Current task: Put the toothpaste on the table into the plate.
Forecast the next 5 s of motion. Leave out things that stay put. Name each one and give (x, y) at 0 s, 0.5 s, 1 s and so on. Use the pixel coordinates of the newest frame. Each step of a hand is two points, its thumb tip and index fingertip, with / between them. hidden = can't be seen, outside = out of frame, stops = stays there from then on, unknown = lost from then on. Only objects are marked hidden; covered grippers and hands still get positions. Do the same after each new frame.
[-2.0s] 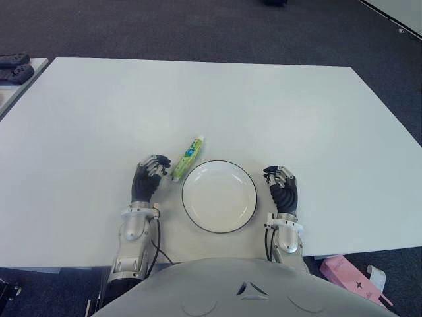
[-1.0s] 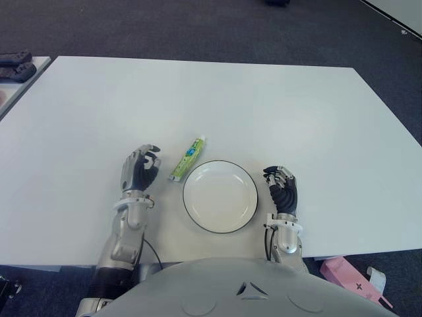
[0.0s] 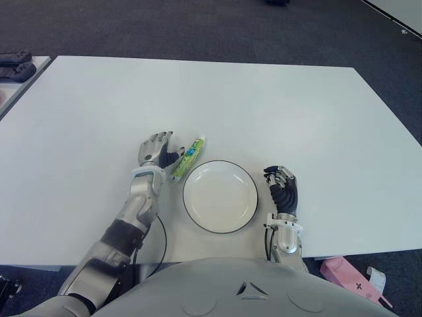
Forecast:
green toothpaste tube: (188, 158) (191, 159) (195, 160) (197, 162) (197, 162) (197, 162) (197, 162) (197, 162) (197, 162) (197, 161) (194, 158)
white plate with dark rim: (220, 197) (220, 197) (220, 197) (220, 197) (220, 197) (220, 197) (220, 197) (220, 197) (220, 197) (219, 195) (217, 187)
left robot hand: (183, 148)/(171, 133) (188, 148)/(176, 132) (192, 154)/(180, 135) (193, 154)/(181, 132) (195, 148)/(181, 123) (197, 148)/(184, 118) (200, 149)/(189, 117) (206, 155)/(197, 125) (212, 162)/(205, 134) (216, 165)/(210, 137) (217, 160)/(209, 132)

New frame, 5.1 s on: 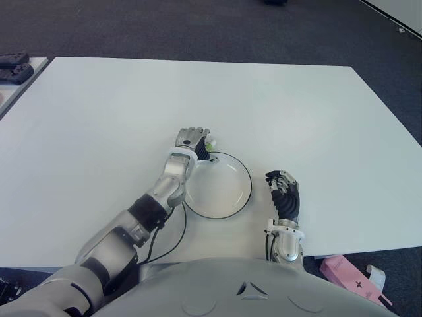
left robot hand: (218, 159)/(209, 131) (216, 157)/(206, 130) (212, 154)/(202, 127) (206, 150)/(197, 121) (203, 148)/(195, 117) (215, 158)/(208, 121) (217, 162)/(213, 124) (204, 156)/(204, 125) (188, 154)/(192, 128) (171, 150)/(178, 128) (163, 149)/(172, 129)

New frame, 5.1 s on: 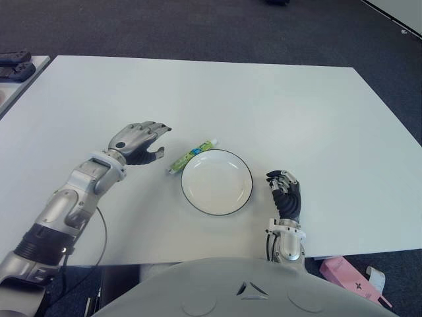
green toothpaste tube: (193, 156) (193, 156) (193, 156) (193, 156) (193, 156) (197, 152) (203, 148) (205, 144) stops
left robot hand: (162, 149)/(171, 129) (158, 153)/(168, 135) (159, 161)/(173, 147) (163, 172)/(175, 157) (166, 180)/(176, 164) (173, 178)/(180, 159) (182, 176)/(185, 157) (187, 174)/(187, 153) (188, 169)/(185, 148) (187, 165)/(183, 144) (188, 163)/(185, 143)

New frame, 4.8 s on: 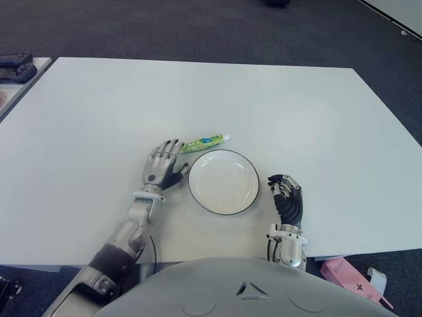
green toothpaste tube: (204, 143) (204, 143) (204, 143) (204, 143) (208, 141) (210, 137) (208, 133) (206, 132) (204, 133) (201, 135) (199, 136)
left robot hand: (187, 164)/(183, 143) (191, 163)/(188, 143) (195, 162)/(193, 142) (199, 160)/(201, 139) (201, 157)/(204, 138) (203, 153)/(206, 133) (200, 148)/(203, 130) (196, 142)/(200, 129) (194, 135)/(199, 128) stops

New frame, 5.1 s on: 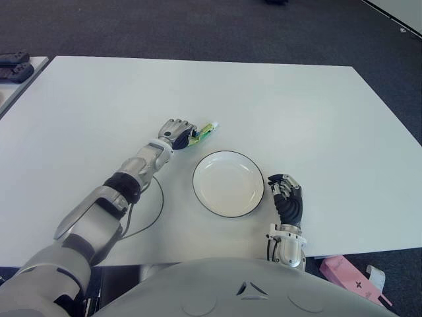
green toothpaste tube: (198, 137) (198, 137) (198, 137) (198, 137) (198, 137) (198, 137) (198, 137) (198, 137) (198, 137) (198, 138) (190, 139)
left robot hand: (194, 133)/(196, 128) (192, 132)/(194, 127) (190, 131)/(192, 123) (198, 131)/(191, 111) (203, 129)/(191, 104) (206, 133)/(193, 110) (208, 138)/(195, 117) (210, 142)/(197, 122) (210, 142)/(198, 121) (210, 143)/(204, 124) (200, 141)/(200, 128)

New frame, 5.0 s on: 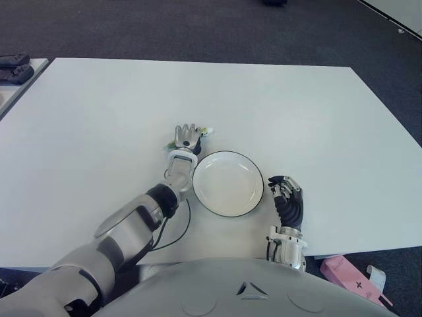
green toothpaste tube: (189, 139) (188, 138) (186, 136) (183, 134) (175, 128) (196, 136) (220, 148) (223, 165) (224, 178) (221, 173) (221, 177)
left robot hand: (200, 141)/(200, 129) (196, 138)/(198, 128) (194, 135)/(195, 127) (191, 133)/(193, 125) (181, 128)/(183, 120) (199, 139)/(206, 130) (220, 155)/(233, 143) (223, 172)/(234, 163) (224, 185)/(235, 178) (222, 179)/(234, 169) (225, 186)/(242, 163)

